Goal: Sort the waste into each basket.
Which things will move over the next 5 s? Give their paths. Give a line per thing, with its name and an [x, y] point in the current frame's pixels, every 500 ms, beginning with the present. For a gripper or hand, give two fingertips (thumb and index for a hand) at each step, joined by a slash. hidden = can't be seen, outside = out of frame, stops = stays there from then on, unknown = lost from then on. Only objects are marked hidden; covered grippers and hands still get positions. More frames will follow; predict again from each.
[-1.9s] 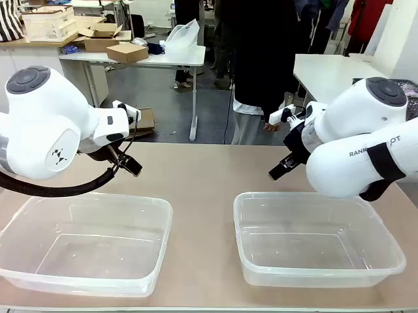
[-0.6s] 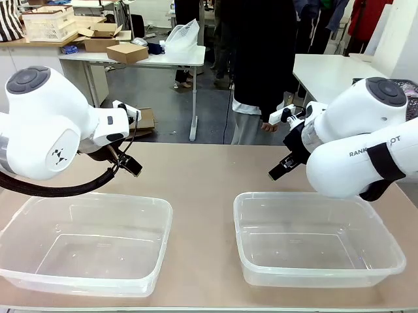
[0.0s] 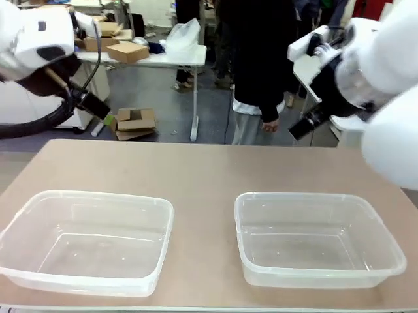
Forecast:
dark grey perforated basket: hidden [387, 101] [387, 101] [376, 103] [351, 108] [343, 134] [352, 161] [351, 164] [351, 164] hidden hidden
crushed red can: hidden hidden hidden hidden [369, 104] [359, 126] [364, 151] [363, 154] hidden hidden hidden
plastic bottle with purple label: hidden hidden hidden hidden [361, 96] [336, 115] [334, 136] [334, 139] hidden hidden hidden
crushed clear plastic bottle: hidden hidden hidden hidden [351, 106] [337, 130] [342, 158] [342, 161] [342, 161] hidden hidden
hand on the left: [278, 125]/[274, 131] [302, 110]/[300, 117] outside outside [334, 96]/[333, 109] [314, 113]/[313, 130] [312, 133]/[308, 155] [255, 128]/[260, 139] outside outside outside
hand on the right: outside outside [368, 53]/[376, 59] [385, 77]/[393, 78] [371, 89]/[380, 88] [337, 102]/[345, 102] [325, 123]/[333, 121] [320, 118]/[317, 122] outside outside outside
robot's left gripper: [107, 121]/[77, 104] [104, 113]/[73, 94] [69, 92]/[59, 98] outside outside outside outside outside outside outside outside
robot's right gripper: [319, 113]/[290, 135] [324, 120]/[293, 142] [341, 107]/[309, 109] outside outside outside outside outside [370, 109]/[346, 80] [244, 202]/[207, 192] [241, 204]/[204, 195]

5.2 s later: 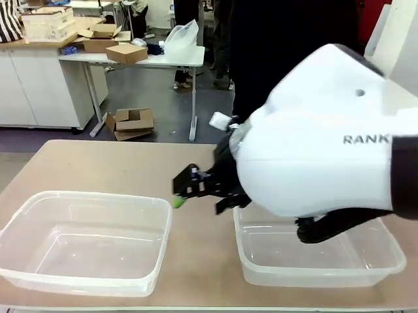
clear plastic bin: [84, 244] [84, 244] [84, 244] [84, 244] [84, 244] [83, 243] [83, 240] [83, 235] [96, 213] [116, 184] [134, 184]
hand on the left: outside outside outside outside outside outside outside outside [330, 142]/[328, 156] [333, 140]/[333, 154] [338, 133]/[334, 145]
hand on the right: outside outside outside outside outside outside outside outside [345, 143]/[359, 154] [337, 142]/[352, 154] [340, 143]/[349, 154]
robot's left gripper: outside [1, 190]/outside [21, 205]/outside [40, 221]/[15, 219] [41, 227]/[21, 225] [38, 228]/[25, 227] [34, 227]/[31, 227] [33, 224]/[32, 224] [43, 203]/[41, 203] [63, 170]/[62, 169] [64, 177]/[63, 177]
robot's right gripper: [217, 213]/[179, 204] [179, 242]/[139, 235] [182, 250]/[143, 246] [182, 243]/[143, 238] [182, 243]/[150, 238] [174, 247]/[158, 246] [163, 244]/[161, 243] [162, 242]/[161, 242] [190, 212]/[188, 212] [212, 188]/[210, 188] [212, 192]/[210, 192]

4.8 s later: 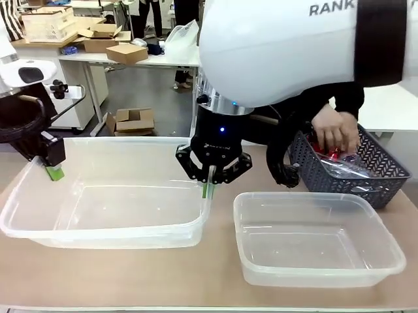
clear plastic bin: [110, 193] [171, 170] [226, 146] [201, 149] [191, 150] stops
crushed red can: [339, 149] [343, 150] [344, 150] [338, 149] [342, 148] [344, 144] [275, 93] [204, 96] [192, 153] [187, 166] [173, 168]
crushed red cola can: [327, 153] [330, 156] [330, 157] [330, 157] [329, 157] [327, 156] [324, 155] [325, 156] [326, 155] [323, 149] [316, 123]
hand on the left: [344, 136]/[340, 150] [330, 128]/[325, 137] [330, 136]/[327, 153] [327, 138]/[324, 153] [331, 144]/[326, 154] [333, 138]/[327, 146] [276, 87]/[271, 101] [217, 85]/[198, 101] [226, 86]/[206, 92] [258, 75]/[255, 87] outside
hand on the right: [340, 143]/[351, 153] [338, 143]/[347, 155] [346, 140]/[353, 152] [334, 138]/[345, 151] [335, 136]/[351, 149] [339, 134]/[356, 147] [334, 135]/[343, 146] [327, 144]/[332, 152] [328, 122]/[335, 130] [314, 84]/[317, 91] [316, 86]/[315, 96]
robot's left gripper: [59, 179]/[58, 179] [108, 164]/[107, 164] [166, 139]/[164, 139] [143, 140]/[141, 140] [139, 142]/[138, 142] stops
robot's right gripper: [207, 196]/[205, 196] [247, 170]/[245, 170] [293, 149]/[291, 149] [265, 152]/[263, 152] [260, 154]/[259, 154] stops

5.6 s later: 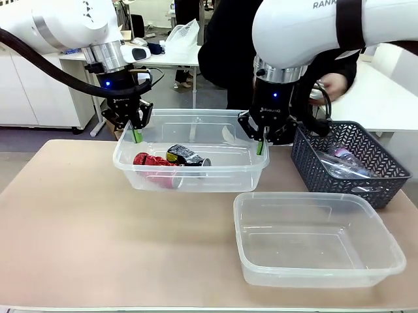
clear plastic bin: [192, 151] [192, 151] [192, 151] [192, 151] [192, 151] [193, 148] [196, 137] [197, 130] [199, 123] [200, 118] [201, 120]
crushed red can: [157, 170] [157, 170] [157, 170] [157, 170] [157, 170] [158, 168] [162, 157] [165, 148] [169, 139] [171, 133] [172, 135]
crushed black can: [188, 159] [187, 160] [187, 160] [190, 161] [189, 161] [190, 159] [192, 147] [194, 140] [196, 132] [198, 126] [198, 128]
crushed red cola can: [307, 93] [208, 90] [205, 149] [206, 149] [206, 149] [207, 147] [208, 137] [209, 130] [209, 122] [210, 117] [210, 119]
hand on the left: outside [216, 77]/[200, 104] [219, 93]/[199, 100] [228, 102]/[222, 114] [181, 87]/[182, 117] [163, 88]/[166, 125] [161, 88]/[166, 128] [165, 86]/[168, 123] [168, 84]/[170, 118] stops
hand on the right: [318, 89]/[313, 102] [325, 103]/[331, 118] [330, 99]/[330, 108] [309, 97]/[306, 107] [284, 96]/[283, 115] [252, 88]/[251, 120] [253, 90]/[247, 131] [253, 89]/[246, 126] [252, 89]/[244, 121] stops
robot's left gripper: [140, 142]/[138, 142] [140, 142]/[138, 142] [140, 142]/[138, 142] [140, 142]/[138, 142] [140, 142]/[138, 142] [140, 142]/[138, 142] [145, 126]/[144, 126] [154, 108]/[152, 109] stops
robot's right gripper: [261, 154]/[259, 154] [261, 154]/[259, 154] [261, 154]/[259, 154] [261, 154]/[259, 154] [261, 154]/[259, 154] [261, 154]/[259, 154] [262, 136]/[260, 136] [259, 119]/[257, 118] stops

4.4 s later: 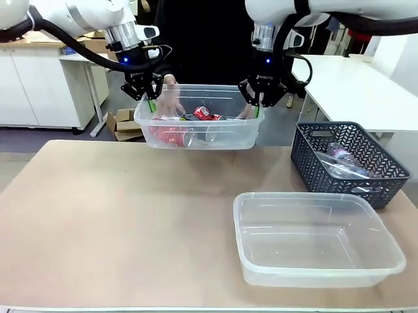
clear plastic bin: [200, 117] [201, 119] [201, 121] [202, 123] [201, 126] [199, 126] [201, 126] [169, 123] [114, 117] [74, 147] [59, 158]
crushed red can: [171, 132] [172, 134] [172, 136] [173, 138] [173, 141] [171, 141] [172, 141] [150, 129] [110, 109] [78, 135] [66, 145]
crushed black can: [198, 126] [198, 128] [198, 130] [199, 132] [197, 135] [196, 134] [198, 134] [166, 128] [112, 118] [75, 151] [61, 164]
crushed red cola can: [210, 117] [210, 119] [210, 121] [210, 123] [209, 125] [207, 125] [208, 126] [179, 123] [130, 118] [88, 153] [72, 167]
hand on the left: [171, 83]/[171, 114] [171, 85]/[171, 116] [172, 87]/[171, 117] [172, 89]/[171, 119] [172, 94]/[171, 121] [170, 95]/[170, 122] [171, 95]/[170, 121] [147, 96]/[145, 116] [106, 96]/[103, 108] [88, 118]/[80, 126] outside
hand on the right: [252, 88]/[244, 117] [252, 90]/[243, 119] [252, 91]/[243, 121] [251, 93]/[243, 123] [247, 96]/[241, 125] [245, 97]/[238, 126] [245, 97]/[237, 125] [222, 103]/[216, 127] [184, 112]/[179, 131] [222, 114]/[217, 127] [255, 128]/[253, 137]
robot's left gripper: [155, 111]/[153, 111] [155, 111]/[153, 111] [163, 107]/[143, 110] [162, 103]/[137, 108] [162, 103]/[136, 108] [161, 100]/[135, 105] [162, 102]/[136, 107] [162, 101]/[136, 107] [152, 97]/[125, 102] [106, 131]/[77, 134] [128, 137]/[98, 143]
robot's right gripper: [257, 119]/[256, 119] [257, 119]/[256, 119] [271, 117]/[243, 113] [266, 114]/[244, 111] [271, 113]/[240, 108] [273, 113]/[242, 109] [272, 114]/[241, 110] [272, 113]/[240, 109] [277, 107]/[243, 102] [325, 139]/[283, 128] [335, 139]/[291, 131]

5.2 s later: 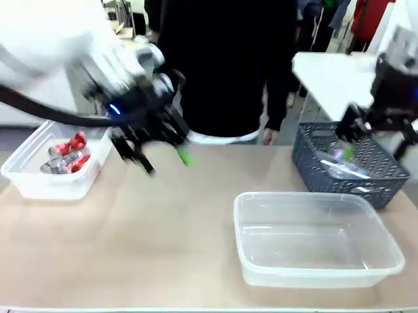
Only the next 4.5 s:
clear plastic bin: [315, 240] [315, 240] [315, 240] [316, 240] [317, 240] [318, 240] [315, 240] [313, 240] [313, 227] [297, 189]
hand on the left: outside outside outside [348, 155]/[344, 165] [344, 152]/[345, 164] [345, 153]/[345, 165] [338, 146]/[334, 158] [340, 148]/[341, 167] [338, 143]/[336, 161] [338, 148]/[334, 164]
hand on the right: [266, 137]/[267, 145] outside [309, 125]/[320, 130] [340, 150]/[357, 158] [340, 147]/[353, 154] [340, 144]/[351, 156] [343, 147]/[359, 154] [331, 133]/[347, 146] [329, 128]/[338, 142] [334, 133]/[342, 144]
robot's left gripper: [188, 164]/[153, 173] [277, 220]/[235, 219] [262, 219]/[221, 219] [251, 260]/[211, 260] [260, 257]/[220, 257] [244, 255]/[233, 255] [237, 246]/[235, 246] [238, 243]/[237, 243] [235, 232]/[234, 232] [199, 187]/[197, 187]
robot's right gripper: [397, 162]/[347, 159] outside outside [414, 214]/[373, 212] [396, 227]/[358, 227] [391, 230]/[365, 230] [389, 237]/[372, 237] [377, 237]/[375, 237] [382, 234]/[379, 234] [371, 173]/[368, 173]

